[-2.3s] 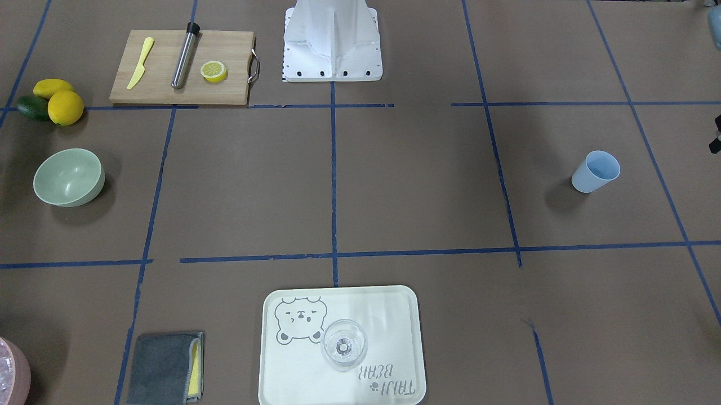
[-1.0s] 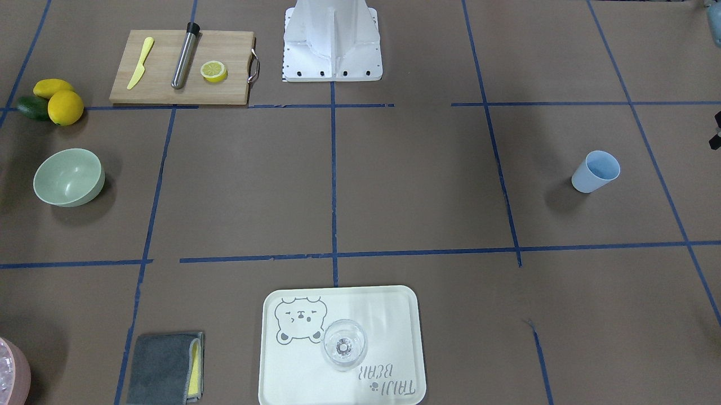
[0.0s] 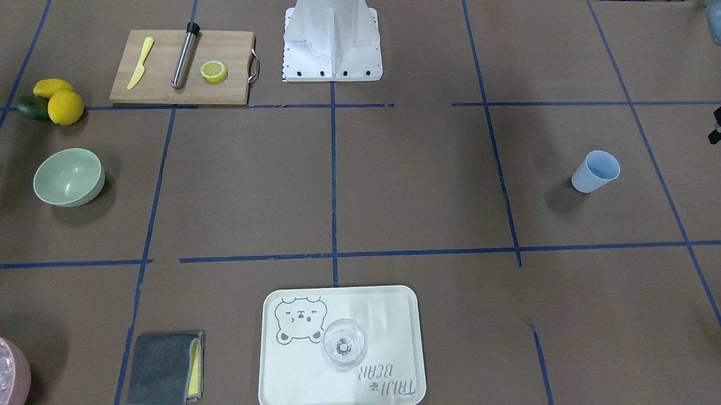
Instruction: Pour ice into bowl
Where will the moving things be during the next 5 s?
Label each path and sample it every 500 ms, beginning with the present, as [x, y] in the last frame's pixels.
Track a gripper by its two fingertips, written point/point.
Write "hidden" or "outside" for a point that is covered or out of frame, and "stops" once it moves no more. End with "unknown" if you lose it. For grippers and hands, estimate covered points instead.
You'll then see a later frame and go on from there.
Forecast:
pale green bowl: [69, 178] [69, 178] [69, 178] [69, 178] [69, 178] [69, 178] [124, 168] [197, 154] [270, 156] [343, 161] [392, 167]
robot's left gripper: outside/[713, 142] outside/[707, 142] outside/[704, 143] outside/[704, 143] outside/[704, 143] outside/[704, 143] outside/[704, 143] outside/[704, 143] outside/[702, 144] outside/[689, 145] outside/[678, 146]
robot's right gripper: outside outside outside [22, 160]/outside [55, 170]/[17, 172] [61, 178]/[39, 180] [68, 172]/[65, 172] [165, 158]/[163, 158] [302, 142]/[300, 141] [358, 156]/[356, 156] [371, 173]/[368, 173]

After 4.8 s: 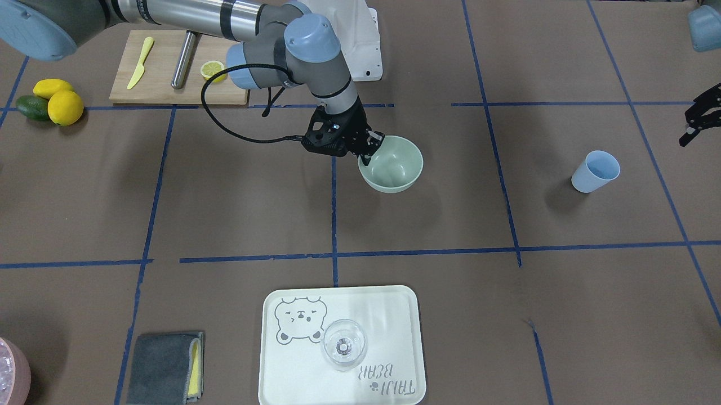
robot's left gripper: outside/[679, 145] outside/[674, 148] [701, 174]/[655, 153] [672, 167]/[628, 156] [655, 142]/[615, 132] [637, 140]/[599, 129] [623, 149]/[587, 138] [629, 161]/[591, 152] [623, 163]/[585, 154] [632, 168]/[593, 164] [620, 173]/[582, 169]
robot's right gripper: [369, 172]/[367, 172] [382, 170]/[363, 167] [314, 147]/[282, 140] [168, 167]/[137, 159] [128, 172]/[96, 165] stops

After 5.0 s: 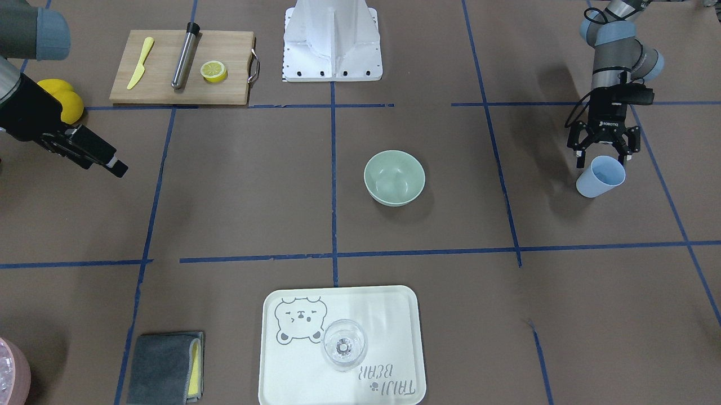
light blue cup: [600, 177] [599, 177] [598, 177] [603, 179] [603, 181] [575, 178] [518, 171] [470, 167] [438, 167] [434, 168] [440, 169]
clear ice cubes: hidden hidden hidden hidden hidden [573, 180] [516, 175] [480, 172] hidden hidden [406, 180]
robot's left gripper: [620, 172]/[582, 168] [614, 181]/[576, 179] [608, 186]/[570, 184] [618, 190]/[583, 189] [619, 193]/[591, 193] [588, 192]/[557, 187] [512, 190]/[483, 180] [468, 177]/[443, 168] [434, 174]/[419, 171] [427, 176]/[425, 177] [430, 176]/[438, 180]
robot's right gripper: [123, 173]/[92, 166] [121, 170]/[90, 164] [121, 170]/[90, 164] [121, 171]/[89, 164] [120, 172]/[88, 165] [112, 171]/[81, 165] [100, 172]/[70, 165] [95, 174]/[65, 166] [93, 174]/[63, 165] [88, 175]/[59, 165] [85, 179]/[55, 169]

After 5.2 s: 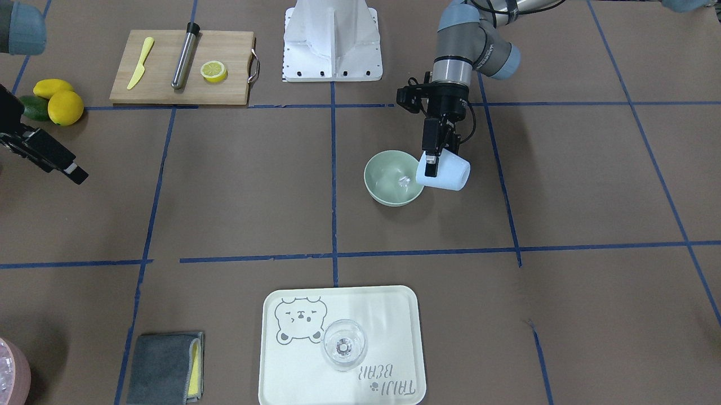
light blue cup: [443, 170] [443, 167] [446, 165] [450, 164] [470, 163] [510, 161] [540, 162] [567, 164] [593, 166] stops
robot's left gripper: [431, 175]/[442, 180] [430, 172]/[443, 177] [433, 168]/[439, 173] [456, 174]/[444, 174] [472, 176]/[446, 172] [519, 173]/[488, 171] [572, 174]/[543, 173] [609, 177]/[580, 177] [615, 177]/[587, 179] [613, 178]/[585, 180] [610, 179]/[582, 180]
robot's right gripper: [83, 180]/[54, 169] [81, 180]/[52, 169] [94, 181]/[64, 170] [134, 178]/[100, 170] [142, 177]/[108, 170] [142, 174]/[108, 168] [140, 175]/[106, 169] [143, 174]/[108, 168] stops

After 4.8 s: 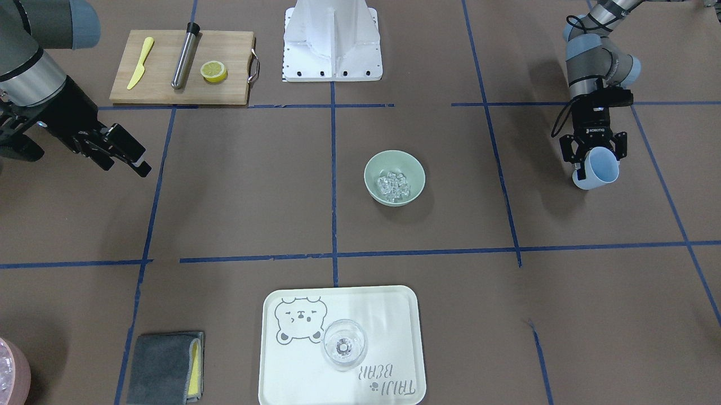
robot's left gripper: [611, 179]/[583, 180] [610, 177]/[575, 177] [611, 163]/[574, 160] [602, 145]/[566, 136] [629, 129]/[593, 117] [676, 138]/[635, 127] outside/[677, 158] outside/[692, 183] outside/[692, 183] outside/[692, 178] outside/[693, 175]
robot's right gripper: [146, 174]/[112, 168] [146, 173]/[112, 168] [147, 173]/[112, 167] [146, 172]/[112, 167] [158, 165]/[124, 160] [198, 156]/[165, 152] [272, 143]/[238, 139] [344, 157]/[309, 150] [369, 174]/[334, 165] [380, 182]/[348, 174] [371, 179]/[363, 177]

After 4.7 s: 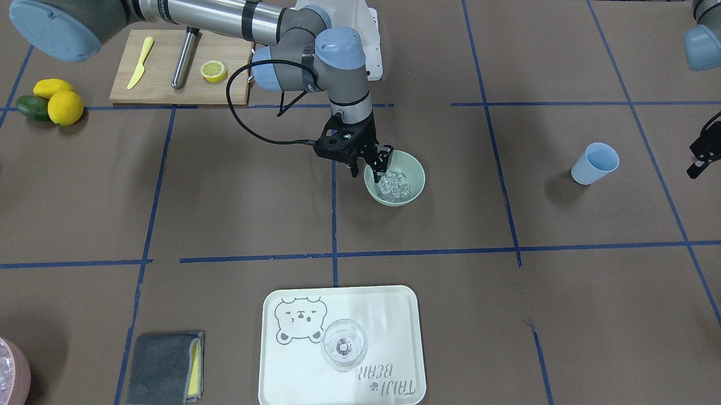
pale green bowl: [394, 178] [395, 177] [295, 178] [182, 180] [135, 178] [91, 176] stops
clear ice cubes: [393, 186] [397, 186] [300, 186] [191, 186] [146, 183] [105, 180] stops
robot's left gripper: outside/[692, 177] outside/[693, 174] outside/[693, 173] outside/[691, 172] outside/[688, 172] outside/[687, 172] outside/[686, 172] outside/[687, 172] outside/[686, 172] outside/[684, 171] outside/[688, 152]
robot's right gripper: [377, 182]/[353, 176] [369, 176]/[367, 175] [293, 169]/[292, 169] [157, 180]/[155, 180] [75, 182]/[74, 182] [67, 178]/[66, 178] [67, 180]/[65, 180] [68, 181]/[57, 181] [35, 176]/[3, 175] outside outside

